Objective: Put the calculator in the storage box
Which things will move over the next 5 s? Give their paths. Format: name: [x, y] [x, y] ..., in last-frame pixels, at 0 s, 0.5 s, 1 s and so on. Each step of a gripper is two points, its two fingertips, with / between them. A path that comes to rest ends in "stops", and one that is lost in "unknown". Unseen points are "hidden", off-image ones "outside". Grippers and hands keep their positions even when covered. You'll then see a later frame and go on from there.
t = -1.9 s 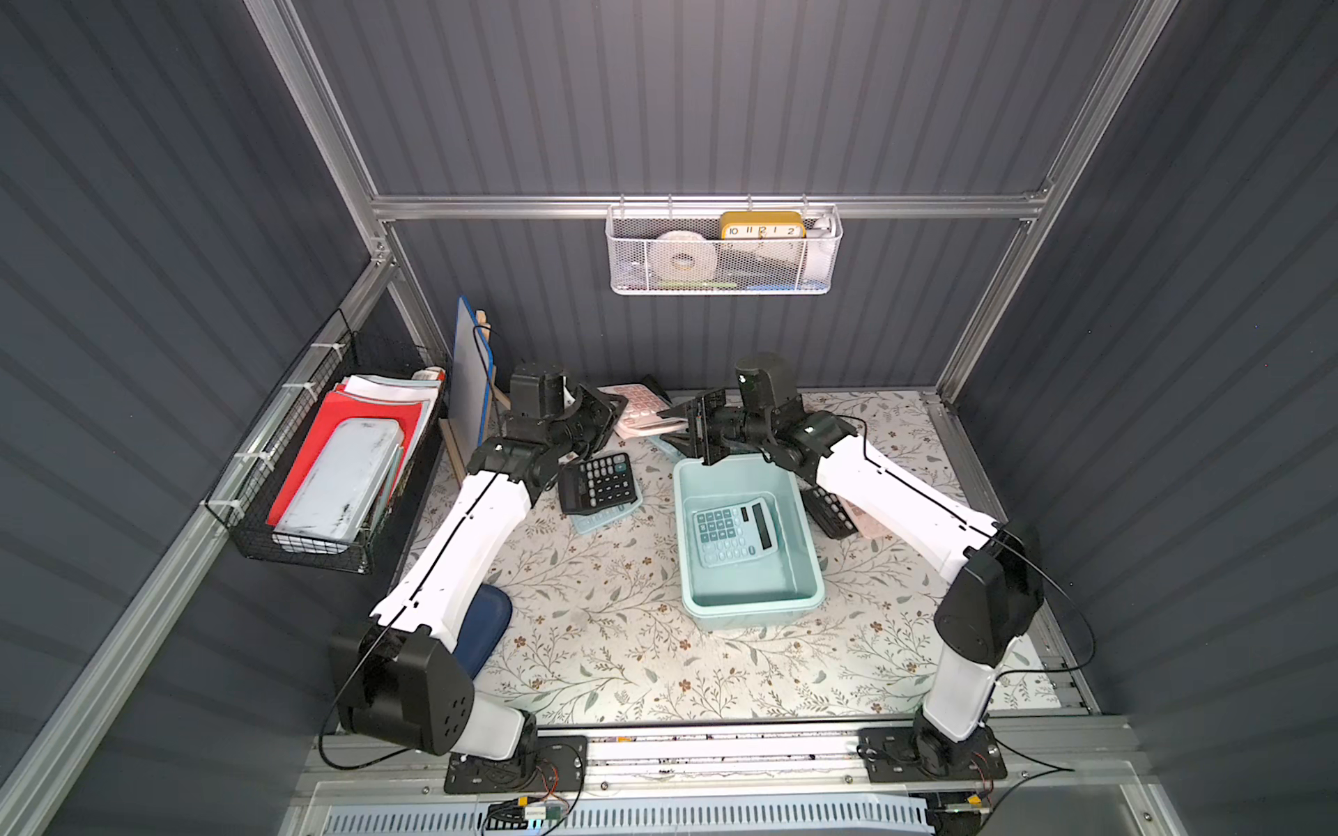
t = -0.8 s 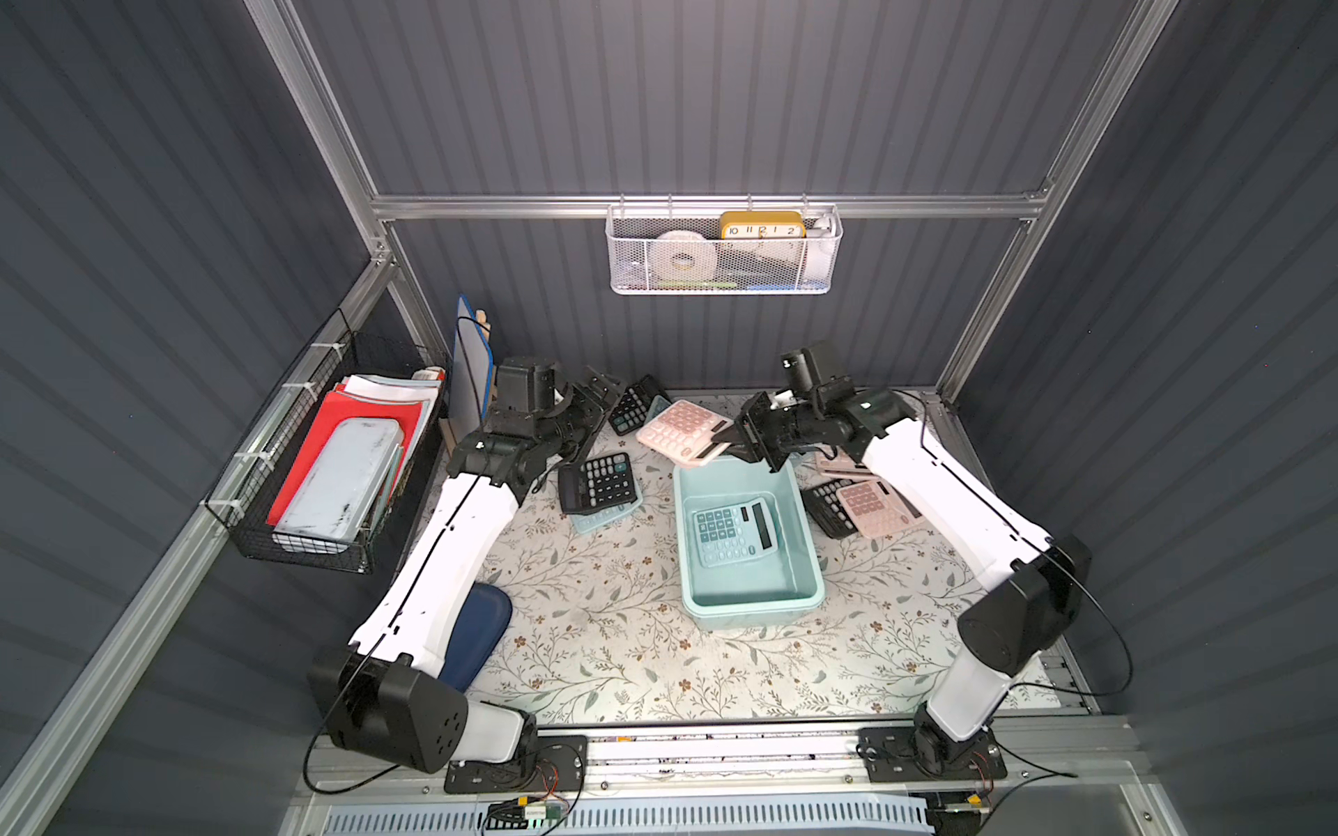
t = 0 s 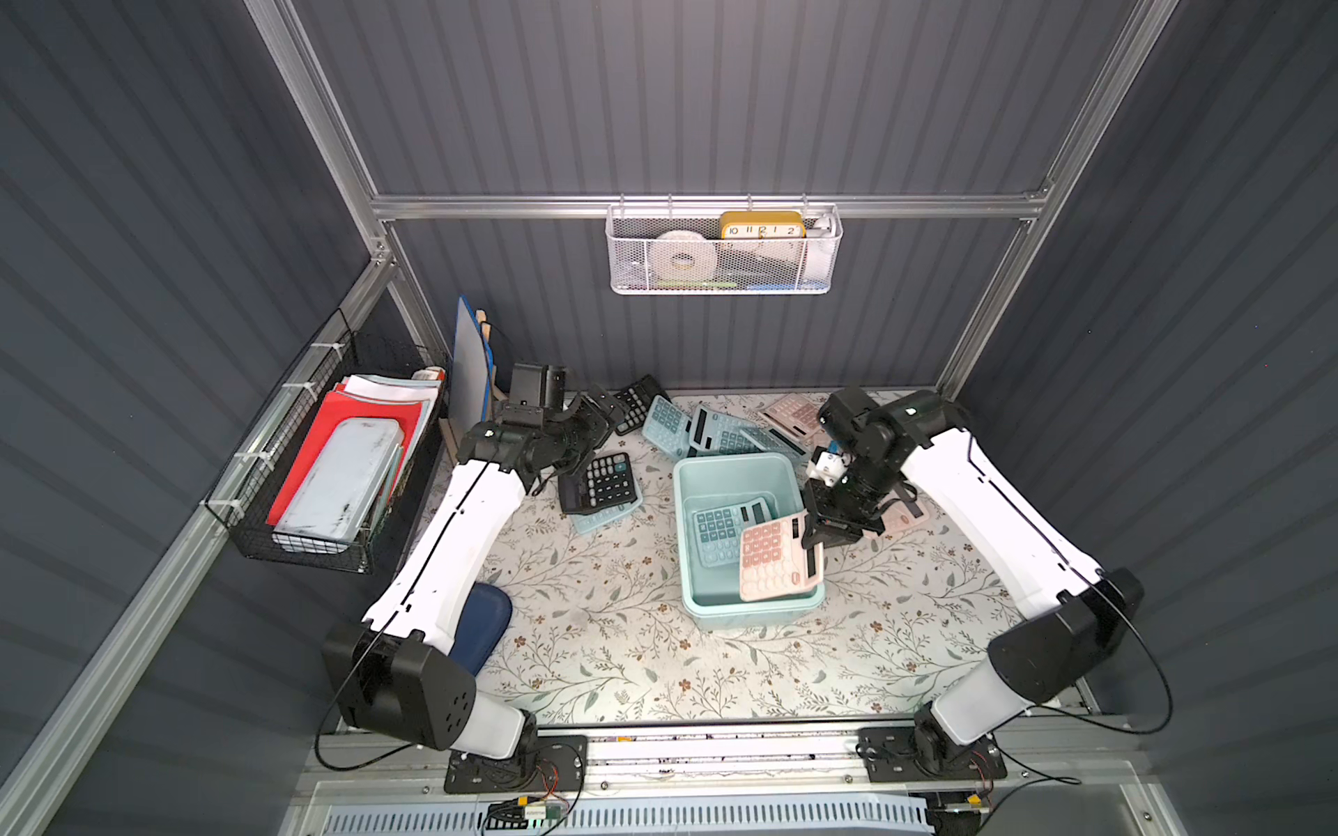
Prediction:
pink calculator: [780, 558] [759, 571] [761, 585] [762, 588] [761, 590] [755, 592] [749, 593] stops
left gripper: [613, 403]/[594, 443] [619, 405]/[598, 445] [619, 408]/[598, 447] [620, 410]/[599, 449] [623, 419]/[599, 457] [630, 433]/[595, 472] [636, 446]/[591, 487] [637, 456]/[588, 499] [641, 464]/[586, 511] stops
right gripper: [807, 535]/[811, 545] [771, 550]/[782, 554] [767, 566]/[780, 566] [767, 570]/[790, 569] [771, 569]/[804, 568] [782, 556]/[816, 562] [791, 544]/[825, 554] [783, 533]/[817, 538] [754, 551]/[786, 546] [744, 583]/[769, 579] [740, 561]/[764, 557]

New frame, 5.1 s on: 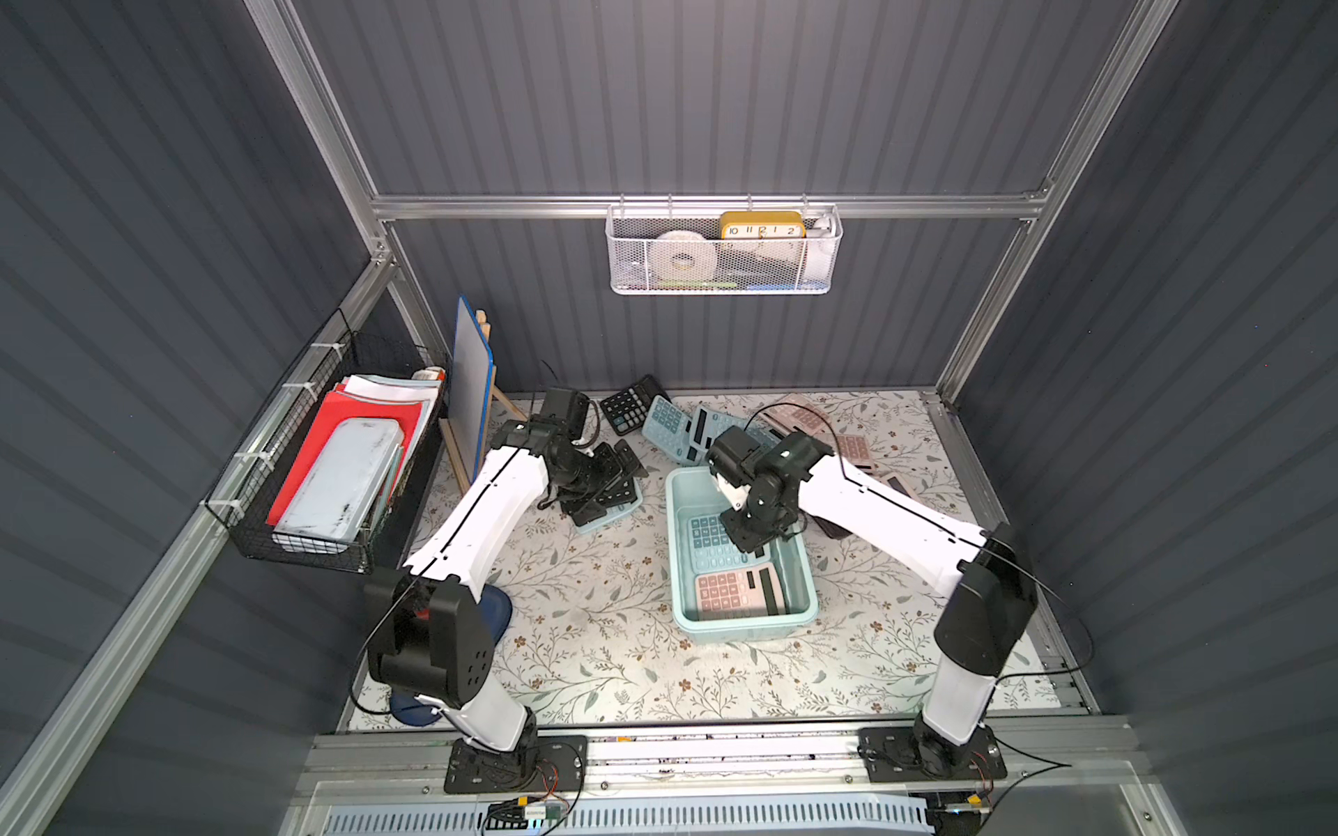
left gripper: [642, 470]/[583, 518] [617, 470]/[561, 522] [594, 477]/[541, 528] [590, 481]/[541, 525] [591, 483]/[555, 517] [593, 484]/[571, 507] [593, 484]/[577, 502] [592, 486]/[577, 503] [595, 484]/[582, 500] [601, 477]/[591, 489] [599, 465]/[591, 478]
right gripper: [738, 550]/[763, 545] [772, 527]/[795, 526] [773, 534]/[803, 535] [763, 540]/[798, 539] [758, 539]/[794, 537] [757, 535]/[792, 534] [759, 533]/[794, 533] [763, 533]/[797, 533] [765, 529]/[799, 530] [763, 522]/[799, 524] [758, 518]/[794, 521]

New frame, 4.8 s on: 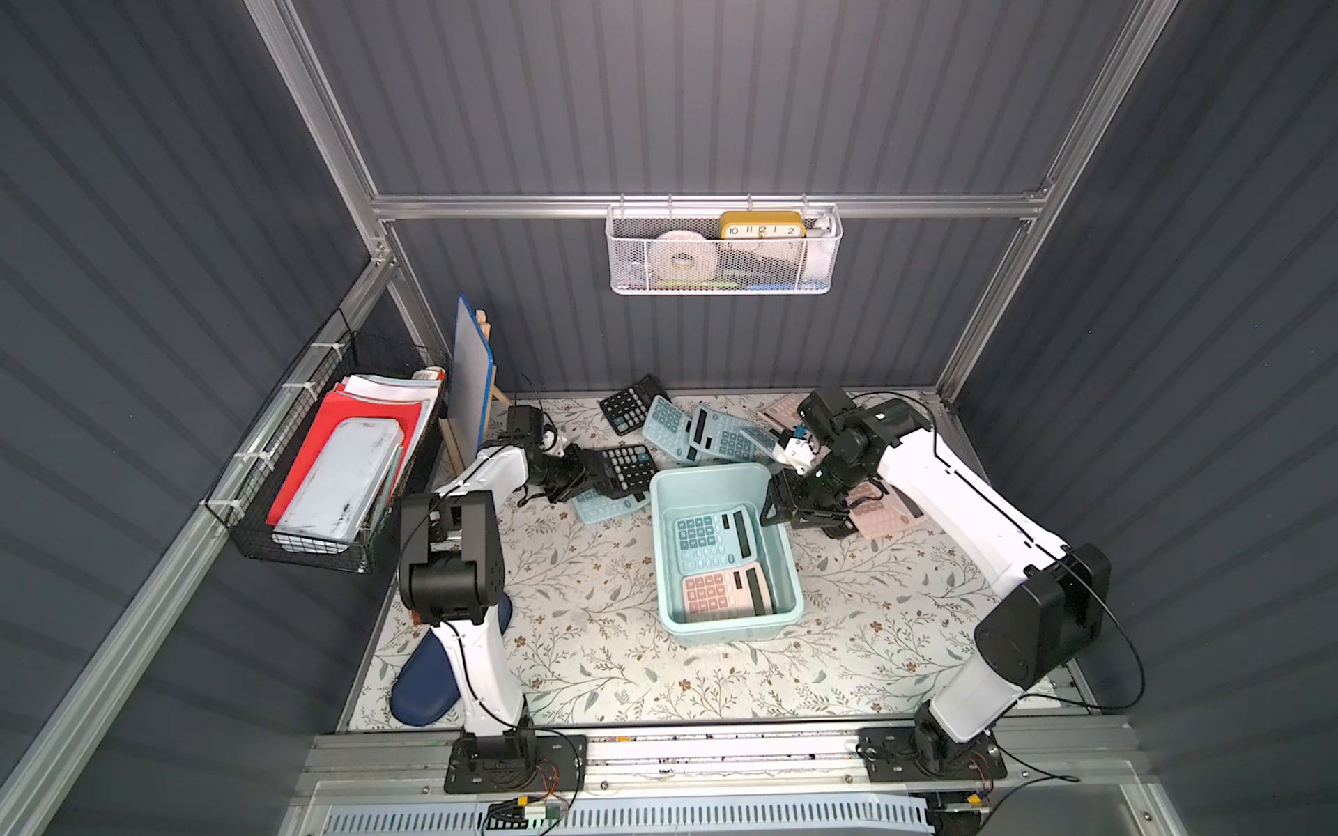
black calculator: [621, 470] [613, 460] [625, 418] [656, 427] [688, 435] [717, 449] [718, 456] [715, 466] [727, 487] [727, 501] [723, 513]
left gripper: [602, 470]/[594, 483] [594, 458]/[588, 470] [602, 418]/[596, 428] [628, 429]/[622, 440] [653, 441]/[649, 451] [682, 455]/[676, 464] [683, 461]/[678, 469] [678, 467]/[674, 482] [672, 461]/[638, 507] [669, 466]/[622, 516] [667, 475]/[612, 521]
right gripper: [761, 520]/[797, 522] [755, 514]/[790, 518] [746, 485]/[780, 493] [746, 454]/[769, 472] [746, 424]/[759, 451] [750, 420]/[764, 449] [750, 435]/[760, 453] [750, 451]/[759, 462] [761, 469]/[767, 479] [758, 480]/[765, 491] [751, 490]/[759, 500]

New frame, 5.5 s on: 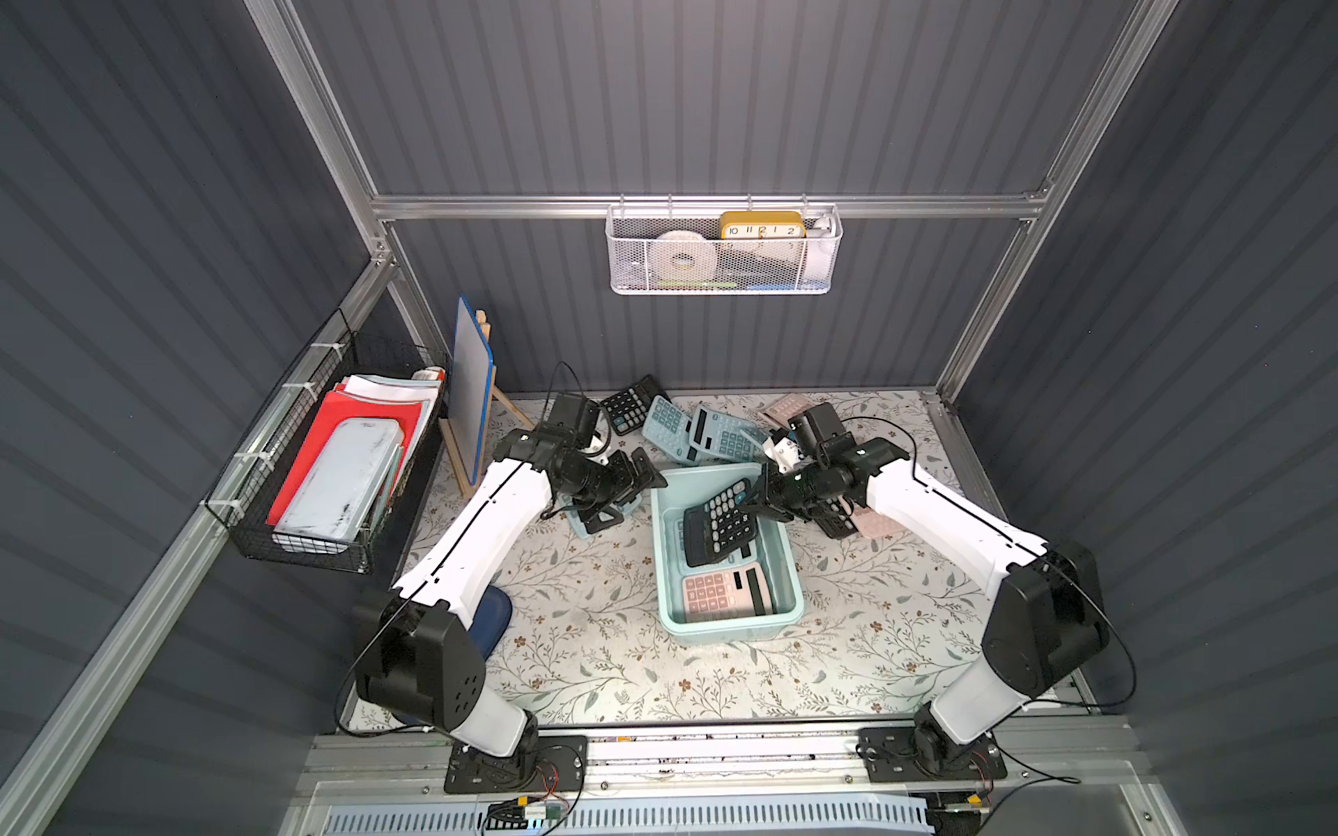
left gripper: [665, 483]/[602, 527] [666, 489]/[604, 533] [671, 488]/[608, 531] [673, 480]/[613, 520] [638, 464]/[579, 500] [635, 442]/[581, 471] [638, 444]/[589, 469] [645, 464]/[602, 484] [639, 468]/[602, 486] [630, 468]/[599, 485] [598, 462]/[585, 466]
right gripper: [744, 500]/[753, 510] [736, 506]/[746, 516] [739, 505]/[762, 517] [742, 512]/[776, 520] [736, 493]/[771, 506] [766, 480]/[800, 495] [783, 482]/[816, 500] [791, 495]/[824, 515] [789, 497]/[824, 518] [786, 497]/[821, 518] [778, 489]/[811, 512]

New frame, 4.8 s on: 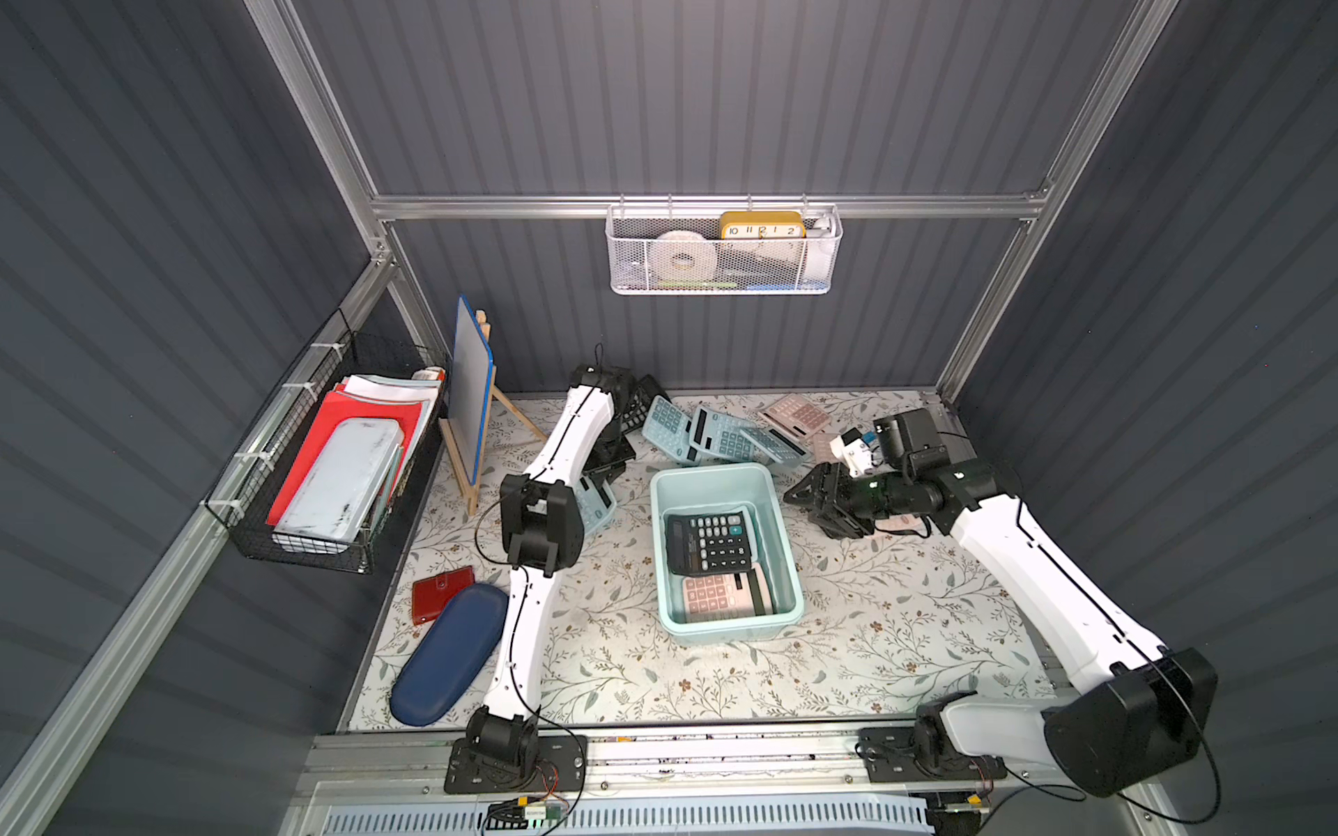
light blue calculator: [585, 502] [595, 465] [613, 405] [666, 382] [685, 394] [699, 407] [700, 414] [696, 417] [722, 418] [722, 451] [708, 491]
left gripper: [625, 468]/[598, 485] [596, 434]/[586, 441] [594, 382]/[588, 393] [633, 359]/[629, 365] [650, 372]/[646, 381] [664, 385]/[659, 396] [666, 391]/[661, 402] [662, 385]/[653, 408] [630, 346]/[623, 405] [646, 363]/[627, 422] [679, 408]/[647, 450]
right gripper: [784, 497]/[820, 518] [777, 478]/[809, 503] [776, 458]/[805, 485] [750, 460]/[781, 499] [738, 453]/[766, 495] [726, 445]/[752, 489] [715, 440]/[742, 481] [708, 444]/[732, 469] [734, 450]/[748, 463] [739, 474]/[751, 484] [732, 504]/[745, 512]

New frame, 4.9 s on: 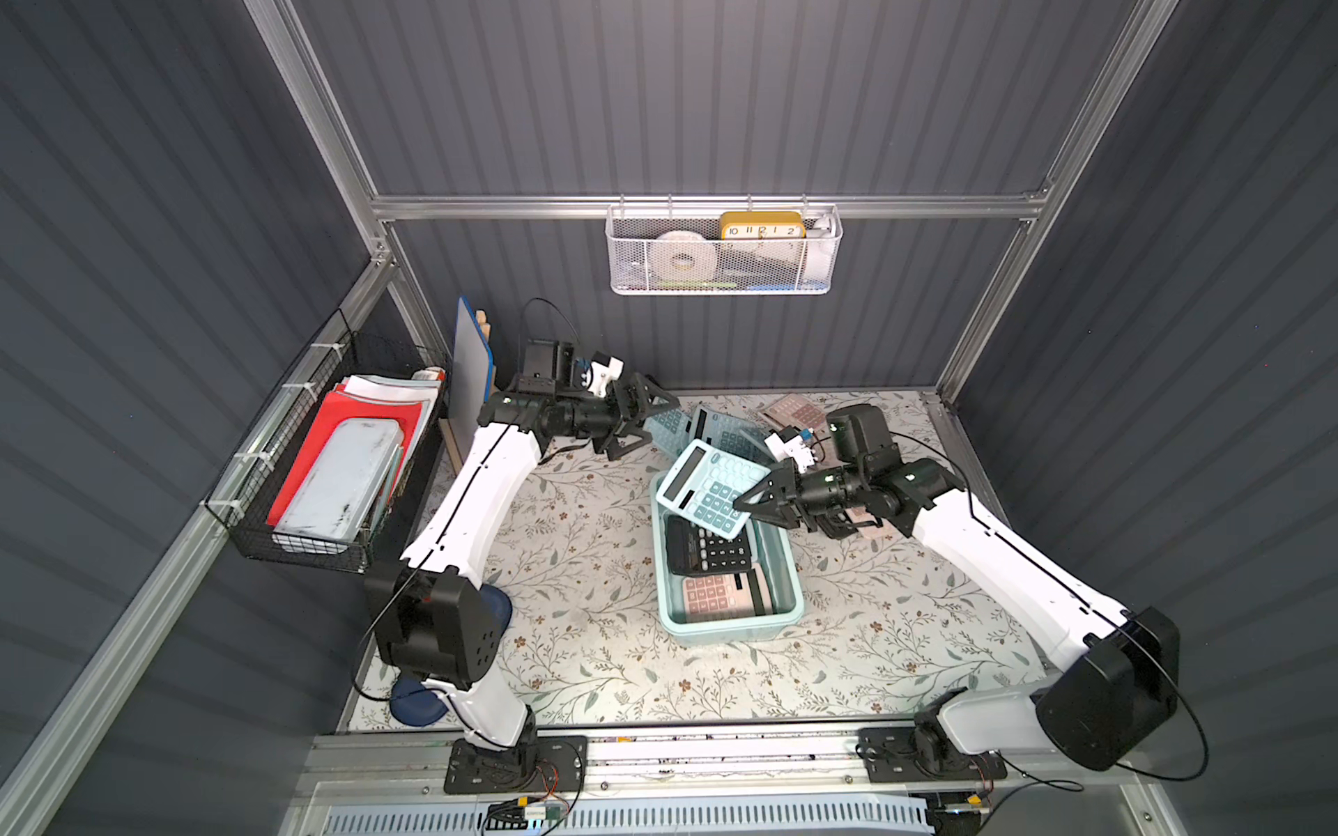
light blue calculator: [711, 489] [700, 499] [698, 502] [701, 499] [705, 495] [716, 505] [726, 550] [719, 579] [717, 589] [721, 594] [724, 600]
left gripper: [677, 399]/[644, 443] [680, 444]/[655, 474] [677, 461]/[659, 482] [675, 453]/[654, 479] [672, 435]/[643, 472] [665, 418]/[627, 465] [654, 418]/[608, 467] [650, 424]/[598, 477] stops
right gripper: [734, 502]/[746, 510] [727, 509]/[742, 519] [727, 510]/[742, 520] [731, 503]/[745, 514] [736, 492]/[749, 502] [746, 495]/[757, 504] [750, 536]/[761, 541] [738, 564]/[750, 568] [735, 574]/[750, 576] [740, 576]/[760, 579] [744, 578]/[770, 582]

